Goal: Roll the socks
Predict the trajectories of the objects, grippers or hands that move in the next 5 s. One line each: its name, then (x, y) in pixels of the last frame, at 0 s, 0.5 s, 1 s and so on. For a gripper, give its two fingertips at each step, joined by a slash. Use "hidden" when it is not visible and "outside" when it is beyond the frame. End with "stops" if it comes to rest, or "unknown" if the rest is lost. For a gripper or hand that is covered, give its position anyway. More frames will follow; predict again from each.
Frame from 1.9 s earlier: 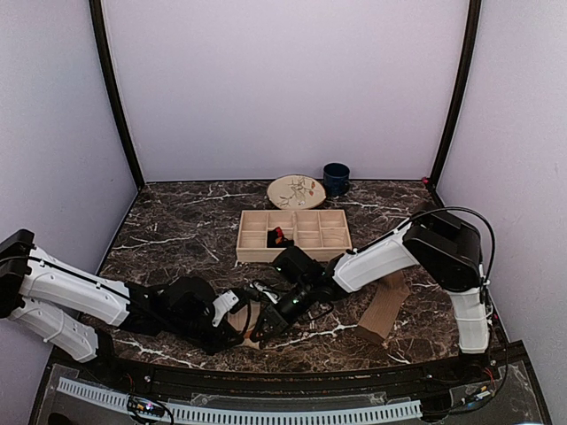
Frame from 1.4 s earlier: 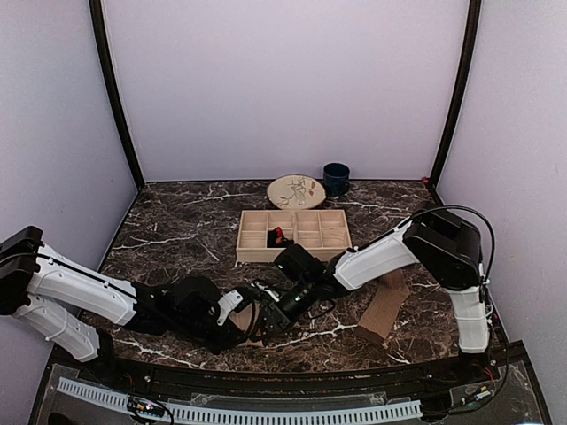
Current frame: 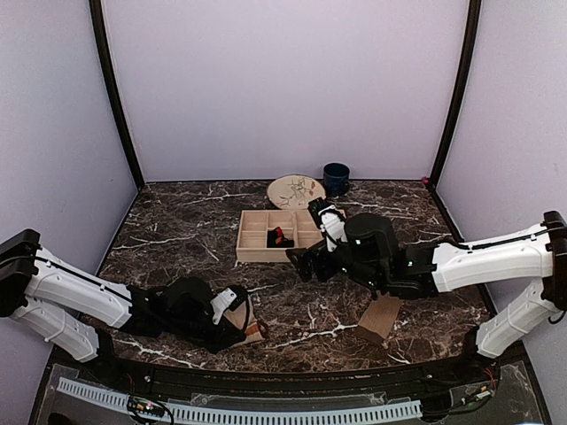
beige sock with olive toe: (244, 325) (244, 325) (244, 325) (244, 325) (244, 325) (242, 324) (239, 323) (236, 320) (231, 316) (225, 314) (225, 313)
robot's left gripper: (243, 336)/(244, 338) (243, 339)/(245, 340) (242, 343)/(244, 344) (243, 345)/(244, 346) (244, 346)/(245, 347) (244, 347)/(245, 348) (244, 344)/(245, 345) (240, 340)/(242, 342) (224, 321)/(237, 331) (204, 293)/(219, 301) (191, 295)/(206, 302)
robot's right gripper: (287, 253)/(321, 233) (276, 273)/(301, 250) (270, 350)/(279, 320) (262, 365)/(265, 336) (256, 360)/(256, 338) (252, 355)/(253, 336) (251, 348)/(252, 334) (249, 344)/(249, 340) (242, 343)/(242, 340) (240, 338)/(241, 335) (240, 336)/(241, 333)

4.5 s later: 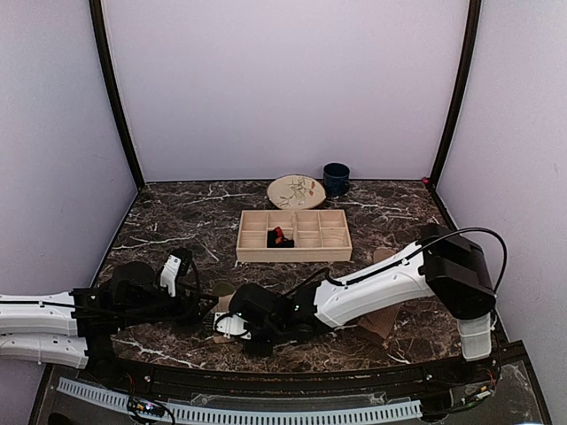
robot's left gripper: (203, 293)/(218, 301) (191, 294)/(206, 301) (190, 299)/(205, 306) (200, 315)/(213, 324) (214, 325)/(228, 339) (221, 324)/(234, 338) (225, 327)/(234, 337) (215, 324)/(228, 336) (217, 331)/(229, 342) (218, 332)/(230, 343) (222, 333)/(235, 344)

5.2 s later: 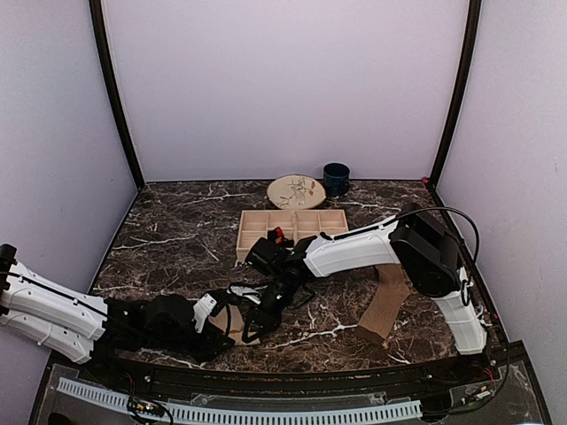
beige sock with olive toe: (230, 321) (230, 321) (230, 321) (229, 321) (229, 321) (229, 321) (229, 321) (228, 321) (227, 321) (223, 321) (219, 319)
robot's right gripper: (246, 341)/(247, 339) (246, 341)/(247, 340) (245, 342)/(246, 338) (242, 344)/(246, 323) (253, 326)/(265, 299) (274, 322)/(290, 291) (266, 338)/(273, 312) (255, 347)/(258, 319) (246, 346)/(248, 320) (239, 344)/(239, 324) (235, 340)/(235, 330)

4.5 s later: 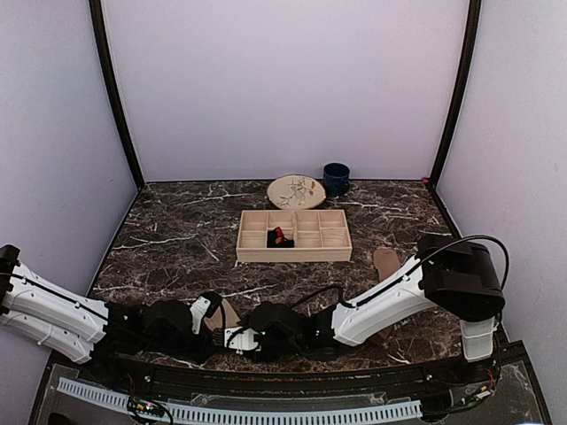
beige sock with olive toe: (223, 321) (219, 319) (215, 317) (217, 317) (236, 323) (247, 329) (240, 332) (236, 334) stops
robot's left gripper: (225, 343)/(228, 344) (222, 342)/(224, 343) (205, 331)/(217, 336) (198, 323)/(212, 328) (196, 319)/(210, 323) (211, 329)/(219, 331) (211, 326)/(224, 333) (213, 339)/(226, 349) (222, 343)/(239, 356) (231, 348)/(241, 356) (232, 351)/(234, 352)
robot's right gripper: (239, 344)/(239, 324) (235, 340)/(235, 330) (230, 336)/(230, 331) (231, 337)/(232, 333) (252, 344)/(253, 339) (261, 353)/(263, 348) (247, 357)/(249, 353) stops

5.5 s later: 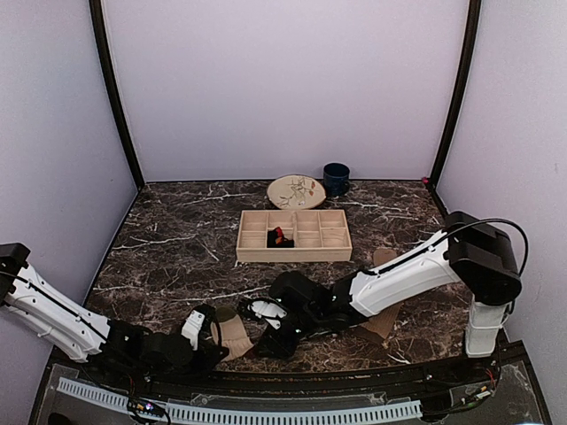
beige sock with olive toe: (230, 334) (229, 333) (227, 332) (227, 332) (225, 332) (223, 332) (219, 331) (218, 332) (219, 336) (218, 342) (217, 336)
robot's left gripper: (225, 350)/(227, 351) (224, 350)/(226, 350) (223, 350)/(225, 350) (222, 350)/(224, 350) (222, 350)/(224, 351) (222, 350)/(224, 351) (211, 345)/(221, 349) (193, 335)/(208, 338) (188, 333)/(201, 335) stops
robot's right gripper: (256, 353)/(263, 340) (263, 358)/(268, 339) (252, 369)/(253, 347) (248, 363)/(247, 343) (245, 358)/(244, 339) (245, 347)/(244, 340) (241, 349)/(240, 346) (242, 353)/(242, 350) (245, 361)/(244, 357) (244, 358)/(244, 353) (236, 350)/(237, 346)

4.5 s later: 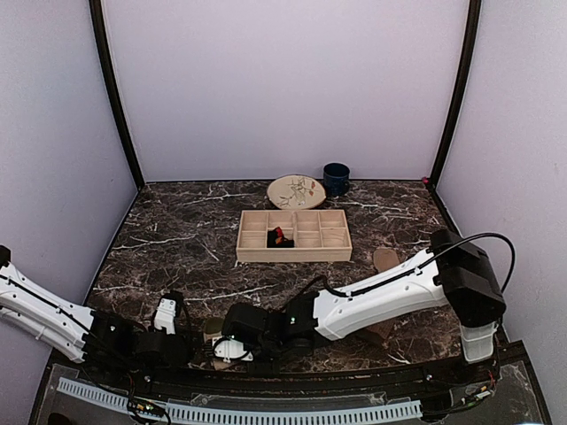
beige sock with olive toe: (218, 342) (217, 337) (216, 331) (217, 331) (218, 332) (218, 331) stops
robot's left gripper: (188, 332)/(202, 335) (190, 332)/(205, 335) (204, 338)/(220, 347) (208, 340)/(223, 349) (221, 342)/(223, 344) (219, 345)/(222, 346) (217, 346)/(219, 347) stops
robot's right gripper: (245, 359)/(244, 355) (237, 350)/(237, 346) (236, 350)/(236, 346) (236, 351)/(237, 347) (241, 352)/(242, 348) (243, 355)/(246, 341) (254, 342)/(258, 324) (251, 360)/(251, 341) (237, 363)/(234, 342) (232, 358)/(229, 336) (234, 354)/(231, 332)

